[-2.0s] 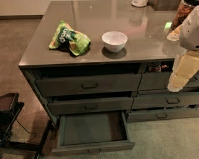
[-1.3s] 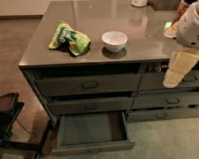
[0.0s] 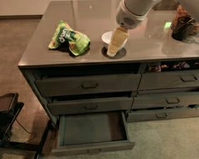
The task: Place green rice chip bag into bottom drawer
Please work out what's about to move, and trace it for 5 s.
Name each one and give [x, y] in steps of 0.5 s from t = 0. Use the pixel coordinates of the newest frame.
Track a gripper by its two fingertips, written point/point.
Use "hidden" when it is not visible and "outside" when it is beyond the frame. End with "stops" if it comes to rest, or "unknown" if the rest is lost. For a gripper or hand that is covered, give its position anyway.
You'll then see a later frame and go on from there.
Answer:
robot gripper: [110, 55]/[120, 17] [107, 54]/[117, 17] [96, 51]/[107, 17] [78, 47]/[90, 18] [63, 47]/[76, 20] [61, 48]/[73, 23] [58, 50]/[71, 25] [60, 50]/[73, 26] [63, 50]/[74, 28] [65, 49]/[73, 30] [67, 46]/[71, 36]

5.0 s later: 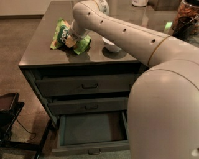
green rice chip bag: [70, 37] [70, 37] [70, 37] [74, 33] [77, 31] [79, 31] [81, 33] [82, 38] [83, 44] [84, 55] [83, 78]
robot gripper: [67, 46]/[71, 36] [68, 44]/[71, 38] [68, 44]/[71, 38] [72, 41]/[74, 35] [75, 39]/[78, 32] [78, 40]/[80, 32] [80, 43]/[82, 34] [81, 48]/[84, 39] [82, 54]/[86, 44] [83, 65]/[87, 55] [83, 88]/[87, 77]

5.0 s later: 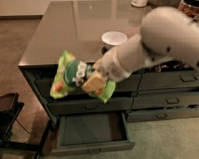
green rice chip bag: [83, 78] [81, 102] [81, 120] [81, 122] [81, 128] [82, 128] [82, 130] [82, 130] [85, 132] [89, 129] [91, 129]
robot gripper: [83, 88]/[87, 77] [81, 113]/[85, 101] [82, 130]/[85, 119] [82, 132]/[85, 121] [82, 137]/[85, 126] [82, 136]/[84, 126] [82, 138]/[85, 128] [83, 138]/[85, 128] [85, 139]/[86, 130] [90, 134]/[89, 125] [92, 133]/[92, 125]

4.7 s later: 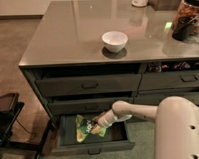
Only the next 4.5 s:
green rice chip bag: [90, 128] [92, 129] [93, 130] [96, 128] [99, 126] [101, 125] [102, 125] [102, 125] [101, 128] [101, 130]
robot gripper: [91, 132]/[90, 124] [93, 133]/[92, 125] [95, 134]/[94, 126] [97, 131]/[96, 124] [100, 129]/[99, 122] [102, 129]/[101, 122] [103, 129]/[102, 121] [103, 129]/[102, 122] [103, 133]/[103, 118] [104, 136]/[104, 114]

